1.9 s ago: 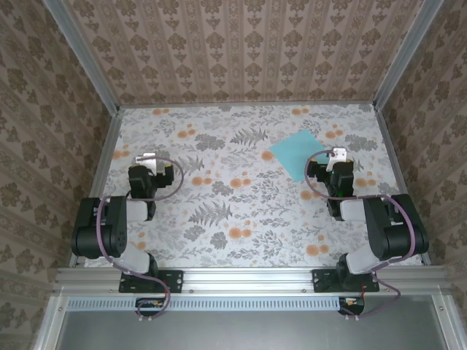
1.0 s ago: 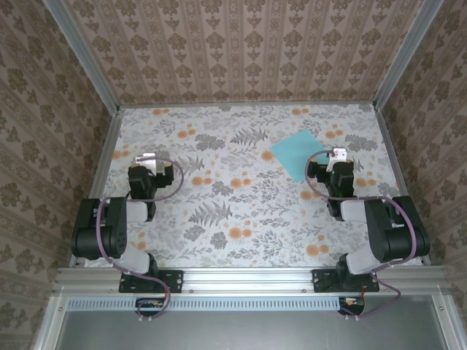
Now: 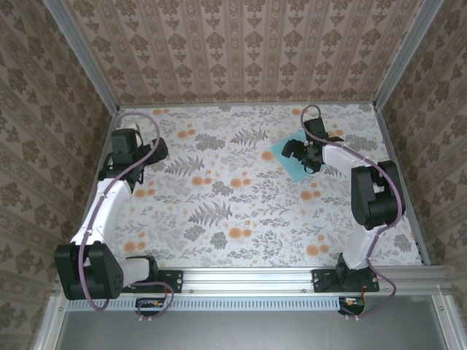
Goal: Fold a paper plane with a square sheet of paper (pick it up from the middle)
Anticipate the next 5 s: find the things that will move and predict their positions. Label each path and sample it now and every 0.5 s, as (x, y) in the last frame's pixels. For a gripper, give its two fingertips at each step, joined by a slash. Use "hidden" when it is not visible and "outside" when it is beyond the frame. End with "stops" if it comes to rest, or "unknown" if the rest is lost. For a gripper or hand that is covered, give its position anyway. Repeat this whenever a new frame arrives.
turquoise square sheet of paper: (301, 155) (291, 166) (280, 177) (269, 188) (279, 204) (288, 216) (288, 216) (288, 216) (288, 216) (289, 215) (268, 208)
robot's left gripper: (134, 154)/(159, 145) (139, 159)/(163, 149) (143, 160)/(167, 151) (146, 160)/(170, 151) (148, 162)/(172, 153) (156, 165)/(179, 156) (158, 167)/(181, 158) (159, 167)/(182, 159) (159, 168)/(182, 160) (160, 168)/(182, 160) (166, 173)/(187, 164)
robot's right gripper: (288, 153)/(307, 163) (280, 163)/(298, 173) (253, 196)/(274, 203) (255, 165)/(274, 169) (270, 172)/(288, 178) (278, 190)/(302, 196) (275, 210)/(301, 205) (275, 218)/(300, 212) (275, 219)/(298, 214) (278, 217)/(295, 214) (272, 210)/(279, 210)

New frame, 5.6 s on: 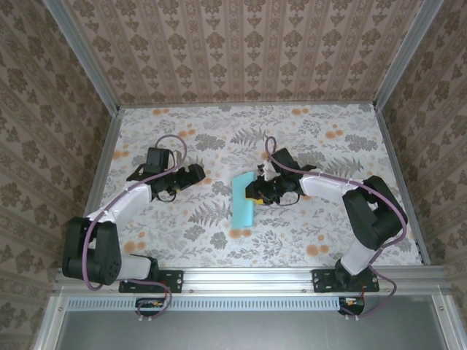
turquoise square sheet of paper: (244, 200) (252, 202) (260, 203) (264, 204) stops
robot's left gripper: (185, 184)/(202, 175) (192, 186)/(209, 178) (201, 188)/(218, 181) (215, 187)/(230, 182) (230, 185)/(241, 181) (242, 185)/(249, 182) (250, 187)/(254, 186) (254, 191)/(255, 190) (255, 193)/(256, 193) stops
robot's right gripper: (245, 197)/(250, 200) (258, 199)/(265, 202) (262, 201)/(275, 204) (267, 202)/(278, 204) (268, 202)/(279, 205) stops

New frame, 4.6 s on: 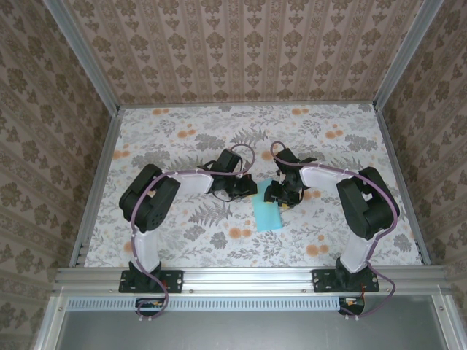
robot's right gripper: (269, 204)/(281, 207) (269, 204)/(281, 207) (268, 202)/(280, 205) (274, 190)/(282, 192) (263, 199)/(265, 200) (269, 203)/(270, 204) (278, 204)/(279, 205) (268, 194)/(269, 194) (275, 195)/(276, 195) (270, 188)/(270, 188) (273, 187)/(273, 188)

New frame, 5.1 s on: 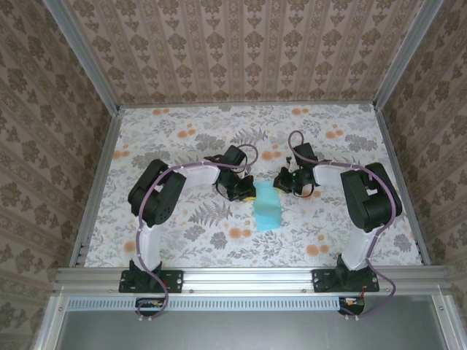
turquoise square sheet of paper: (267, 205) (267, 205) (267, 205) (267, 205) (267, 205) (267, 205) (267, 205) (267, 205) (266, 206) (249, 196) (249, 195)
robot's left gripper: (253, 199)/(253, 199) (253, 199)/(253, 199) (253, 199)/(253, 199) (253, 199)/(253, 199) (253, 199)/(253, 199) (253, 199)/(253, 199) (253, 199)/(253, 199) (253, 199)/(253, 199) (253, 198)/(253, 198) (233, 186)/(233, 186) (218, 170)/(220, 169)
robot's right gripper: (274, 187)/(275, 187) (272, 181)/(272, 181) (278, 180)/(278, 180) (276, 193)/(277, 193) (275, 212)/(275, 212) (283, 220)/(283, 220) (275, 215)/(275, 215) (279, 224)/(279, 224) (289, 231)/(290, 231) (278, 209)/(282, 210) (245, 186)/(248, 186)

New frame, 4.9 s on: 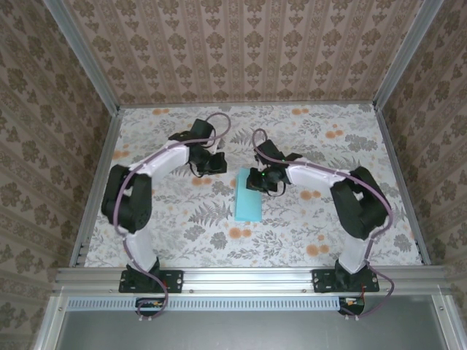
turquoise square sheet of paper: (249, 195) (249, 195) (253, 195) (257, 195) (260, 195) (251, 192) stops
robot's left gripper: (223, 172)/(224, 172) (211, 184)/(216, 182) (231, 188)/(235, 187) (249, 201)/(250, 201) (243, 204)/(243, 203) (232, 200)/(232, 200) (232, 200)/(232, 200) (241, 194)/(242, 194) (250, 202)/(250, 202) (250, 206)/(250, 206) (249, 208)/(249, 208)
robot's right gripper: (249, 187)/(252, 188) (245, 185)/(248, 186) (267, 183)/(269, 184) (276, 183)/(278, 184) (274, 182)/(276, 183) (258, 190)/(258, 190) (256, 198)/(256, 198) stops

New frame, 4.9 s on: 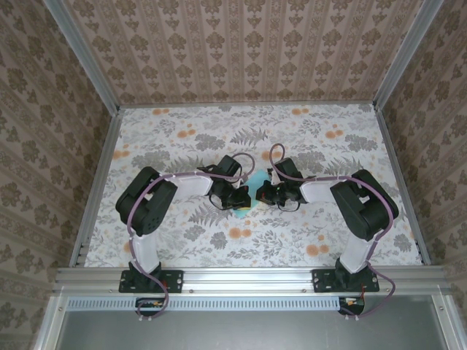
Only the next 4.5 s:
turquoise square sheet of paper: (251, 192) (251, 192) (251, 193) (247, 194) stops
robot's left gripper: (249, 208)/(249, 208) (248, 208)/(248, 208) (248, 208)/(248, 208) (240, 208)/(240, 208) (234, 206)/(234, 206) (242, 199)/(242, 199) (248, 199)/(248, 199) (246, 200)/(246, 200) (237, 202)/(237, 202) (223, 205)/(223, 205)
robot's right gripper: (256, 199)/(256, 199) (262, 194)/(263, 194) (273, 183)/(273, 183) (272, 180)/(272, 180) (259, 194)/(259, 194) (260, 196)/(260, 196) stops

